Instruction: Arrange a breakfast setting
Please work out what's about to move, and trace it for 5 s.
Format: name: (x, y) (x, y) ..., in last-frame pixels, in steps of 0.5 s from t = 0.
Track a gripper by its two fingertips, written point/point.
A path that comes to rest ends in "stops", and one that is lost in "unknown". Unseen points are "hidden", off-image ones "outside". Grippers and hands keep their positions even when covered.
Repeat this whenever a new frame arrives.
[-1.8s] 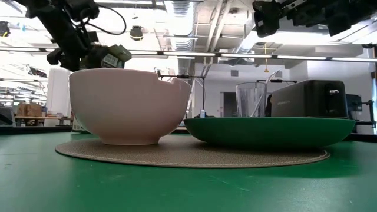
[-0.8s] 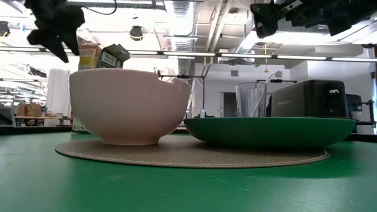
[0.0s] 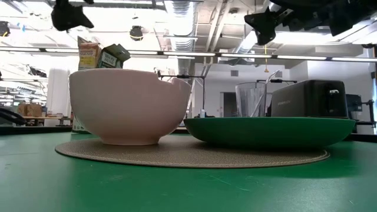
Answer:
robot's left gripper: (94, 26)/(94, 5) (121, 2)/outside (174, 9)/outside (189, 22)/(188, 7) (179, 33)/(178, 19) (178, 39)/(177, 25) stops
robot's right gripper: outside/(245, 19) outside/(249, 19) outside/(264, 16) (279, 27)/(281, 40) (280, 52)/(291, 56) (284, 73)/(294, 74) (286, 81)/(291, 81) (286, 89)/(293, 89) (287, 93)/(293, 92) (289, 94)/(293, 93) (291, 93)/(293, 93)

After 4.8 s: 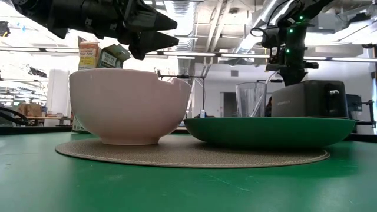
bagel half: hidden hidden (293, 75) (294, 58) (285, 33) (263, 12) (262, 29) (262, 45) (252, 83) (250, 100) (250, 112)
robot's right gripper: (291, 94)/(293, 93) (291, 83)/(293, 82) (289, 67)/(291, 67) (290, 49)/(292, 50) (282, 23)/(284, 25) (261, 2)/(261, 6) (249, 4)/(249, 7) (257, 34)/(256, 38) (250, 71)/(249, 74) (244, 103)/(244, 106) (245, 101)/(245, 104)

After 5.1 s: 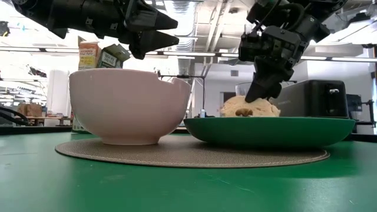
robot's left gripper: (178, 40)/(177, 26) (178, 40)/(177, 26) (178, 39)/(177, 24) (176, 15)/outside (159, 3)/outside outside outside stops
robot's right gripper: (246, 101)/(246, 104) (252, 106)/(252, 113) (252, 72)/(248, 81) (245, 37)/(240, 52) outside/(250, 19) outside outside outside outside outside outside/(336, 1)

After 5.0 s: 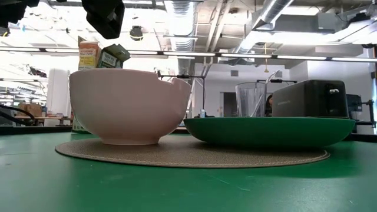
robot's right gripper: outside/(336, 1) outside/(376, 23) outside outside outside outside outside outside outside outside outside

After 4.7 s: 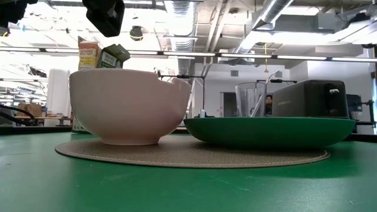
red apple: hidden hidden hidden (355, 28) (316, 40) (264, 56) (235, 65) (211, 66) (200, 80) (194, 99) (191, 109)
robot's right gripper: outside outside outside outside (323, 40)/(311, 53) (264, 57)/(263, 66) (234, 65)/(238, 72) (208, 64)/(215, 72) (191, 66)/(200, 72) (192, 99)/(201, 100) (195, 121)/(202, 119)

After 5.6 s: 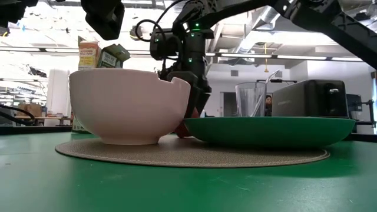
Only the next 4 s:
robot's left gripper: outside outside outside outside outside outside outside outside (185, 5)/outside
robot's right gripper: (189, 120)/(198, 120) (190, 112)/(199, 112) (195, 69)/(204, 75) (213, 24)/(217, 37) outside/(236, 8) outside/(266, 7) (296, 22)/(298, 30) (309, 50)/(315, 54) (306, 63)/(308, 64)

